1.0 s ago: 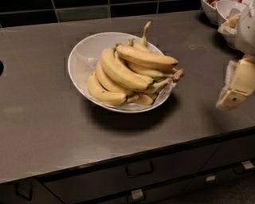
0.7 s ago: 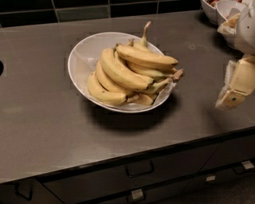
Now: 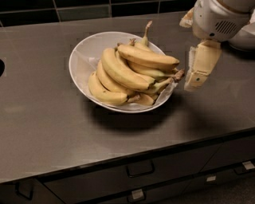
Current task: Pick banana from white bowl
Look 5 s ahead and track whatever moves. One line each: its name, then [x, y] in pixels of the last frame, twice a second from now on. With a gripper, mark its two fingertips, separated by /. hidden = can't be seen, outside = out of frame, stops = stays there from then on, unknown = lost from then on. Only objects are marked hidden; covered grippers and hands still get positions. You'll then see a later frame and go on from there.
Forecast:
robot gripper: [189, 88]/[182, 24] [181, 83]/[173, 22] [176, 81]/[167, 22] [166, 79]/[158, 33] [155, 74]/[148, 43] [149, 69]/[142, 41] [148, 68]/[142, 41] [148, 67]/[143, 44] [147, 65]/[145, 48] stops

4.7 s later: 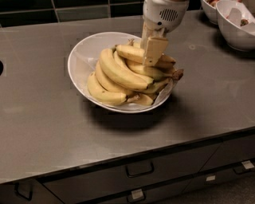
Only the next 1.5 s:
yellow banana: [145, 57] [143, 53] [141, 50] [140, 48]
robot gripper: [147, 65]/[145, 49] [147, 63]/[144, 46] [146, 61]/[143, 44] [146, 60]/[142, 42]

